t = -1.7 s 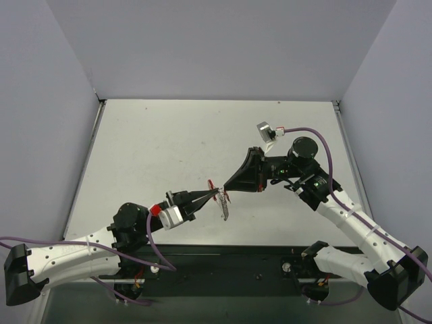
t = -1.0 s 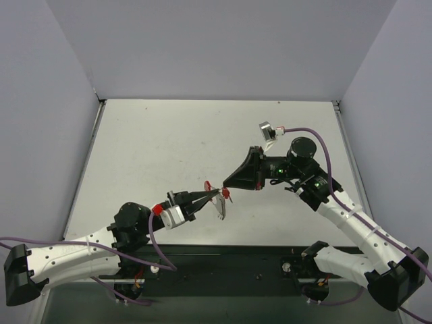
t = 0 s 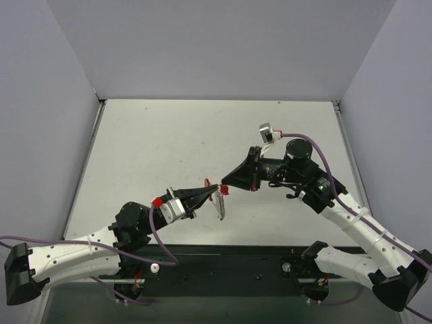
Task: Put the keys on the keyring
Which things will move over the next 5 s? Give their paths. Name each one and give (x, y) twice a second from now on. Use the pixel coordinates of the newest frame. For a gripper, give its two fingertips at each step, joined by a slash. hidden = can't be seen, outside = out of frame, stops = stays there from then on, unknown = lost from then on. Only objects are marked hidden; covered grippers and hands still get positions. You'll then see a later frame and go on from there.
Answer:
metal keyring holder with red handle: (217, 199) (218, 200) (217, 198) (219, 199) (215, 201) (215, 208) (217, 211) (216, 212) (217, 212) (220, 213) (221, 214)
silver key with red tag: (225, 190) (224, 190) (223, 191) (222, 191) (231, 213) (229, 211) stops
robot's left gripper: (218, 186)/(218, 187) (218, 186)/(219, 187) (218, 186)/(218, 186) (217, 185)/(217, 186) (215, 188)/(216, 189) (213, 193)/(214, 194) (216, 199)/(217, 200) (219, 200)/(219, 201) (219, 200)/(219, 200) (219, 198)/(219, 199) (222, 196)/(222, 197)
robot's right gripper: (222, 181)/(222, 181) (222, 181)/(222, 181) (222, 184)/(222, 184) (223, 183)/(223, 183) (231, 205)/(231, 205) (229, 201)/(241, 194) (229, 197)/(231, 183) (227, 205)/(224, 191) (223, 206)/(221, 199) (221, 202)/(221, 202) (223, 200)/(223, 200)

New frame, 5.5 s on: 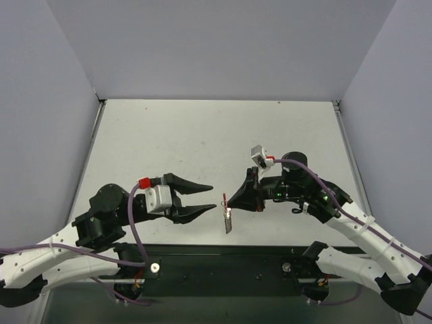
metal keyring holder with red handle: (227, 216) (227, 220) (228, 221) (230, 225) (229, 224) (217, 211) (205, 205) (193, 199) (184, 197) (186, 194) (183, 197)
robot's left gripper: (214, 187)/(218, 205) (227, 206)/(229, 220) (227, 208)/(229, 221) (232, 211)/(232, 212) (231, 212)/(231, 212) (215, 201)/(215, 201) (196, 188)/(196, 188) (179, 179)/(179, 179) stops
robot's right gripper: (227, 205)/(227, 205) (231, 206)/(231, 206) (232, 209)/(232, 209) (233, 212)/(233, 212) (234, 212)/(237, 196) (235, 183)/(247, 172) (226, 194)/(241, 189) (216, 203)/(225, 199) (221, 209)/(227, 206) (223, 210)/(228, 207) (223, 209)/(223, 209)

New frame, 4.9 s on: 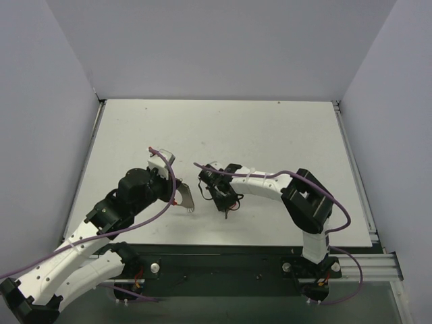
robot's right gripper: (223, 210)/(224, 209) (226, 201)/(226, 201) (220, 205)/(233, 198) (221, 212)/(231, 207) (223, 210)/(226, 208) (223, 208)/(232, 201) (218, 207)/(224, 205) (219, 206)/(224, 205) (223, 207)/(227, 206) (224, 208)/(224, 208) (225, 201)/(225, 201)

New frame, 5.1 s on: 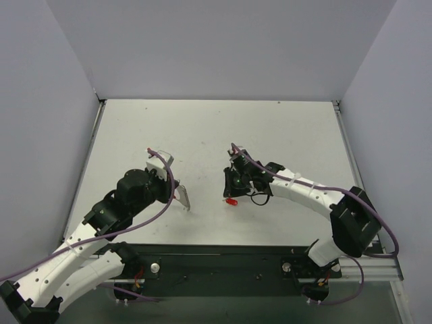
silver key with red tag: (230, 201) (225, 199) (223, 198) (223, 198) (223, 198) (223, 199) stops
robot's right gripper: (225, 196)/(225, 196) (228, 207)/(229, 207) (221, 205)/(234, 200) (220, 199)/(227, 194) (217, 201)/(222, 197) (216, 202)/(219, 199) (218, 201)/(221, 198) (219, 201)/(222, 199) (219, 200)/(221, 198) (220, 202)/(222, 201) (222, 199)/(222, 199)

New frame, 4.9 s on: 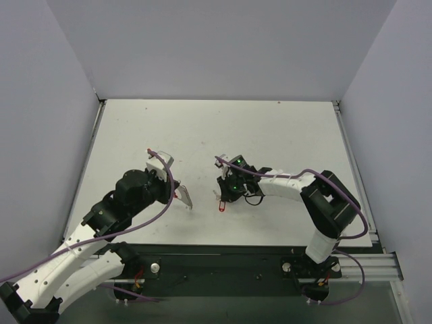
metal keyring holder with red handle: (183, 196) (185, 197) (192, 199) (204, 201) (215, 202) (219, 200) (220, 194) (218, 193) (214, 196) (213, 200) (218, 210)
silver key with red tag: (220, 202) (222, 195) (222, 194) (226, 196) (230, 198) (230, 192) (230, 188) (237, 185) (239, 199) (241, 212) (234, 210)
robot's left gripper: (178, 183)/(178, 183) (180, 184)/(180, 184) (193, 187)/(193, 187) (215, 199)/(215, 199) (216, 182)/(216, 182) (221, 179)/(221, 179) (216, 182)/(216, 182) (214, 177)/(214, 177) (214, 174)/(214, 174) (218, 188)/(218, 188) (223, 200)/(223, 200)
robot's right gripper: (222, 199)/(222, 199) (224, 191)/(224, 191) (223, 197)/(223, 197) (226, 203)/(226, 203) (230, 196)/(230, 196) (227, 172)/(227, 172) (231, 184)/(231, 184) (240, 179)/(240, 179) (245, 181)/(245, 181) (242, 210)/(242, 210) (235, 208)/(235, 208)

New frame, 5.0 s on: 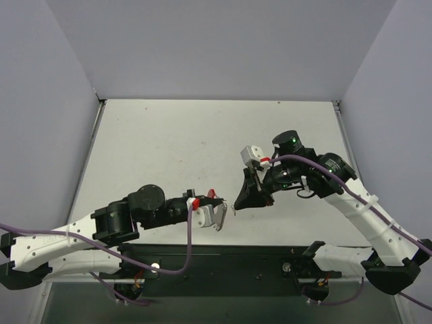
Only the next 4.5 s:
silver key with red tag: (234, 209) (233, 209) (230, 206) (227, 204) (226, 203) stops
robot's right gripper: (234, 207)/(234, 207) (232, 206)/(232, 206) (228, 201)/(228, 201) (227, 200)/(227, 200) (227, 199)/(227, 199) (226, 199)/(226, 199) (225, 199)/(225, 199) stops

